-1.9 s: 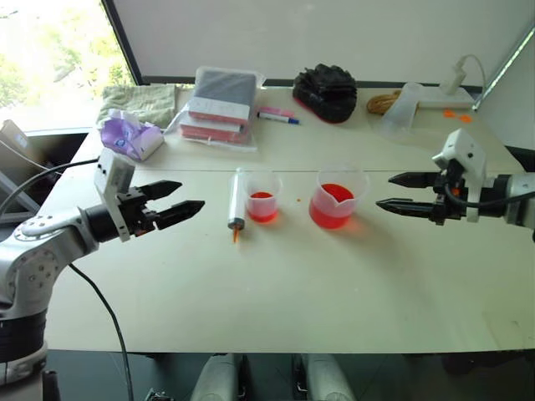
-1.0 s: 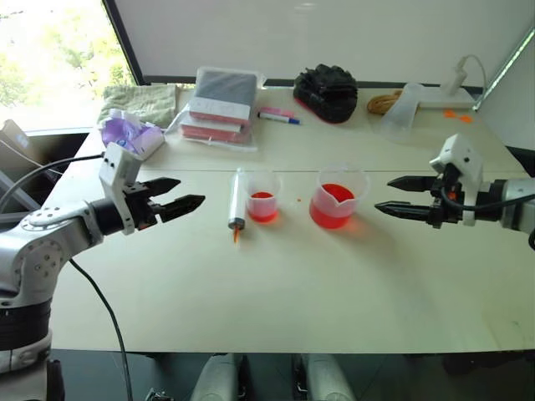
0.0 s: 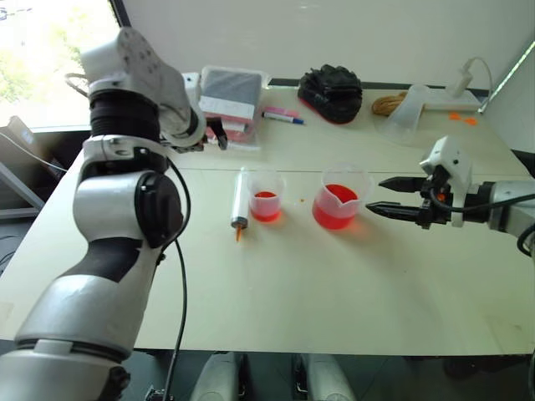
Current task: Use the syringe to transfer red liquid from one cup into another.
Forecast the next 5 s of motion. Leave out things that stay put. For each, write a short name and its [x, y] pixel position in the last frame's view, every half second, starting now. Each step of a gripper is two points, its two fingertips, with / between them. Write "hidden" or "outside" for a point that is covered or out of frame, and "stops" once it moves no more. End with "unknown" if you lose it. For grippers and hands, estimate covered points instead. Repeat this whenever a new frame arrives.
clear syringe with orange tip: [239, 200] [239, 200] [239, 200] [240, 200] [237, 200] [203, 208] [212, 206] [211, 205] [209, 205] [180, 140] [240, 60]
left gripper: [181, 149]/[224, 150] [195, 165]/[236, 164] [201, 175]/[242, 175] [206, 184]/[246, 184] [206, 193]/[245, 193] [186, 205]/[225, 205] [184, 211]/[222, 211] [191, 209]/[222, 208] [201, 208]/[217, 206] [175, 143]/[196, 141] [231, 65]/[252, 64]
right gripper: [378, 185]/[365, 206] [378, 183]/[365, 205] [378, 183]/[364, 205] [378, 184]/[364, 205] [379, 184]/[364, 206] [379, 184]/[364, 206] [380, 181]/[365, 203] [379, 180]/[365, 201] [379, 180]/[365, 201] [381, 182]/[367, 203] [391, 183]/[374, 205]

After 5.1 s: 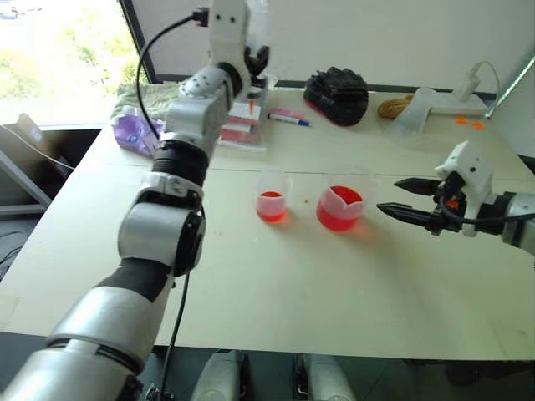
clear syringe with orange tip: [257, 43] [360, 35] [358, 126] [351, 155] [344, 170] [341, 170] [339, 170] [338, 169] [341, 165] [344, 162] [345, 160]
left gripper: [247, 49]/[267, 48] [354, 29]/[386, 36] [353, 118]/[377, 131] [345, 146]/[367, 159] [338, 162]/[359, 175] [335, 162]/[356, 175] [333, 163]/[354, 175] [331, 162]/[352, 174] [334, 160]/[356, 172] stops
right gripper: [394, 184]/[376, 206] [414, 165]/[388, 185] [423, 150]/[394, 169] [417, 139]/[387, 155] [401, 129]/[372, 141] [383, 134]/[354, 140] [361, 130]/[349, 133] [355, 129]/[350, 133] [361, 121]/[355, 124] [365, 114]/[358, 119] [367, 111]/[360, 115]

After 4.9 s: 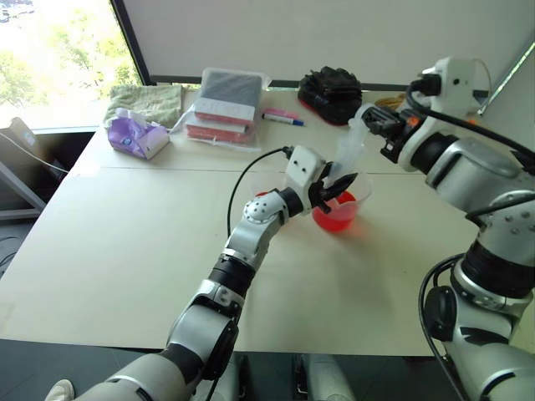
clear syringe with orange tip: [345, 160] [345, 160] [349, 161] [345, 154] [353, 82] [338, 59] [305, 98] [273, 136] [270, 142] [269, 148] [268, 153]
left gripper: [337, 161]/[358, 173] [338, 162]/[359, 174] [339, 163]/[361, 175] [335, 156]/[356, 167] [343, 92]/[372, 99] [328, 67]/[361, 71] [296, 103]/[325, 109] [264, 138]/[288, 146] [261, 143]/[285, 152] [260, 149]/[283, 158] [259, 153]/[282, 162]
right gripper: [368, 111]/[361, 115] [364, 112]/[356, 115] [383, 119]/[372, 122] [417, 116]/[391, 129] [419, 116]/[391, 130] [407, 116]/[381, 128] [371, 107]/[346, 119] [335, 99]/[311, 109] [313, 96]/[295, 103] [293, 97]/[281, 102] [280, 99]/[273, 103]

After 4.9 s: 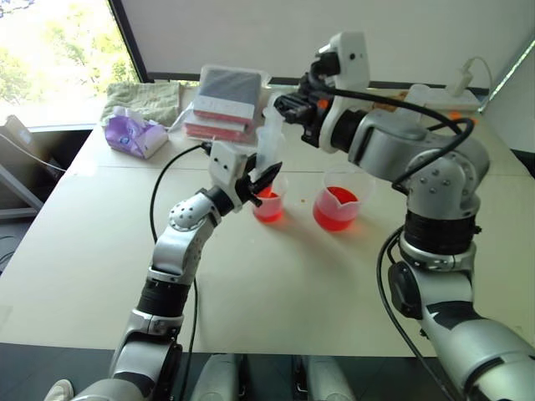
clear syringe with orange tip: [268, 152] [268, 155] [268, 158] [267, 161] [266, 162] [263, 162] [262, 150] [256, 136] [216, 103] [186, 111] [204, 170]
left gripper: [259, 153]/[282, 162] [260, 154]/[282, 163] [261, 154]/[283, 164] [261, 155]/[283, 165] [259, 155]/[282, 165] [256, 156]/[278, 165] [254, 145]/[278, 153] [247, 131]/[272, 138] [207, 98]/[232, 103] [177, 107]/[200, 110] [195, 167]/[216, 170]
right gripper: [280, 98]/[273, 102] [279, 104]/[272, 108] [278, 110]/[271, 114] [277, 118]/[270, 122] [275, 124]/[266, 129] [269, 130]/[251, 142] [298, 145]/[278, 163] [330, 158]/[313, 178] [331, 160]/[314, 179] [332, 162]/[315, 181] [334, 163]/[317, 181]

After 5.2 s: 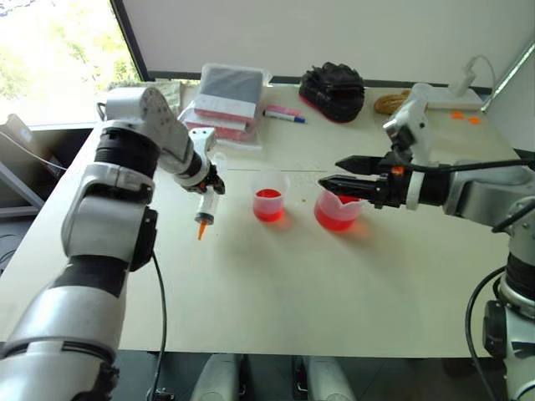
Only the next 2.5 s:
clear syringe with orange tip: [211, 194] [212, 202] [212, 208] stops
left gripper: [202, 191]/[222, 194] [200, 201]/[227, 202] [195, 207]/[231, 208] [189, 197]/[230, 197] [171, 152]/[207, 153] [157, 135]/[183, 138]
right gripper: [335, 164]/[318, 181] [339, 164]/[322, 181] [340, 164]/[322, 181] [342, 165]/[325, 182] [350, 176]/[336, 196] [363, 190]/[353, 211]

